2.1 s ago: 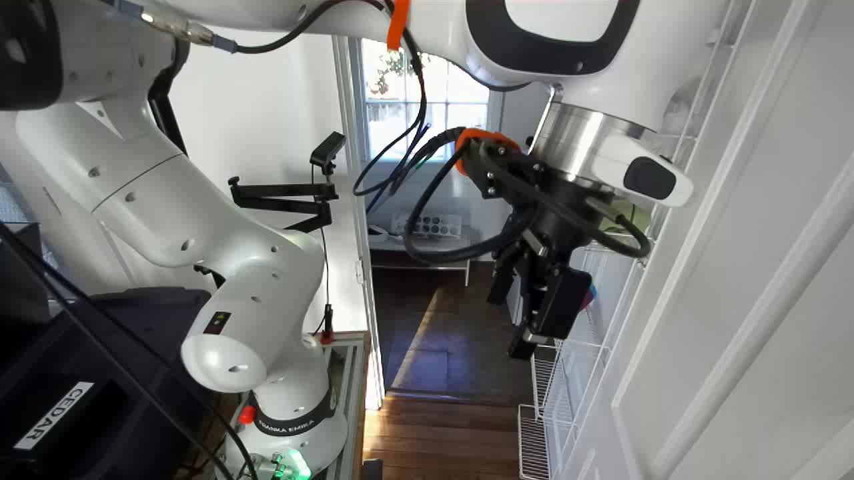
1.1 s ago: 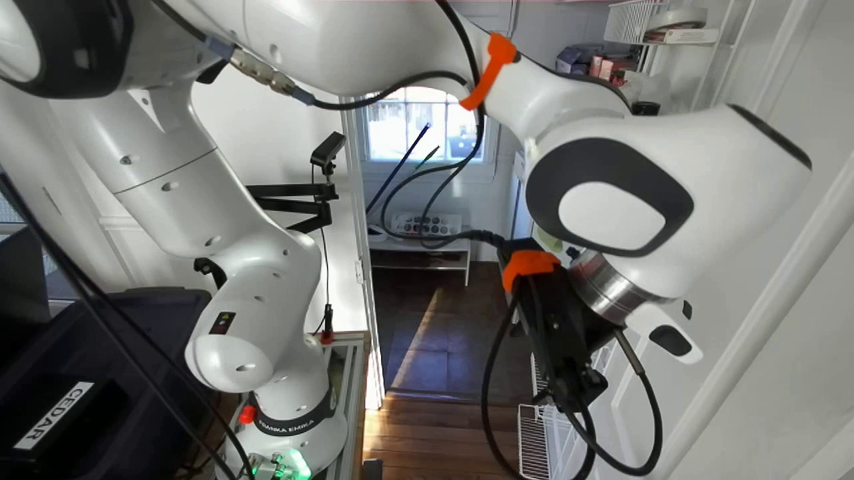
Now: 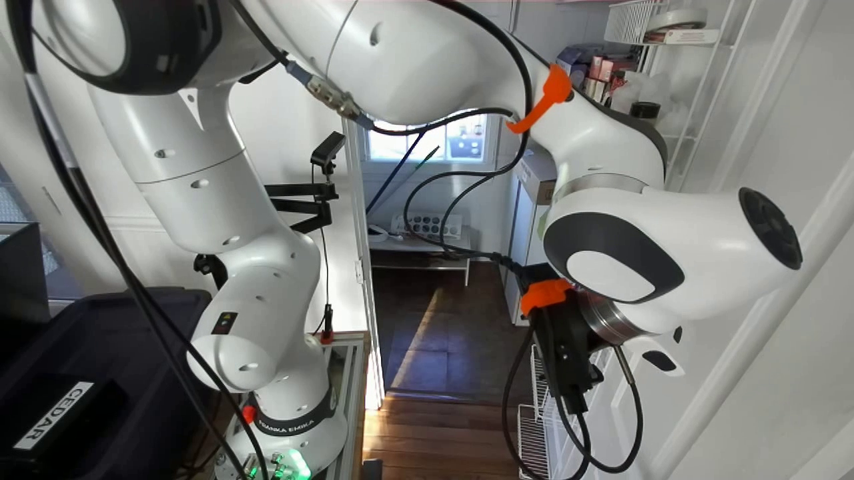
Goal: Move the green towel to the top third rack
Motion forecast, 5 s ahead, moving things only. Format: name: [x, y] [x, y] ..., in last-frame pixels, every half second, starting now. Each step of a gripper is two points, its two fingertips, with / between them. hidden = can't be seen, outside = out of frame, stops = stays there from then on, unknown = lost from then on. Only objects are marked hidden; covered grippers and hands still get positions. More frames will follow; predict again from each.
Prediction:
green towel: hidden hidden [600, 223] [600, 223] [600, 223] [599, 222] [590, 221] [565, 226] [539, 247] [494, 293] [484, 309]
gripper: [544, 379]/[527, 323] [547, 312]/[537, 266] [569, 279]/[564, 235] [566, 264]/[566, 221] [574, 243]/[577, 201] [581, 236]/[583, 212] [583, 232]/[584, 223] [565, 235]/[565, 227] [547, 252]/[547, 245] [509, 292]/[509, 284] [502, 300]/[503, 292]

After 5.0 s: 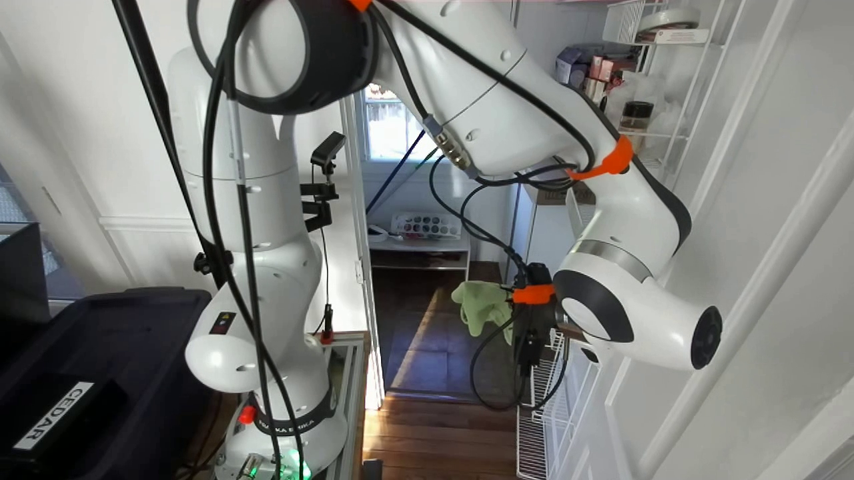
green towel: [484, 309] [492, 310] [516, 305] [541, 303] [557, 302] [562, 314] stops
gripper: [502, 300]/[503, 292] [506, 304]/[506, 297] [530, 303]/[531, 297] [554, 301]/[555, 295] [565, 299]/[566, 293] [569, 312]/[571, 306] [570, 321]/[572, 316] [572, 328]/[579, 308] [576, 336]/[587, 304] [576, 346]/[585, 310] [579, 356]/[581, 314]

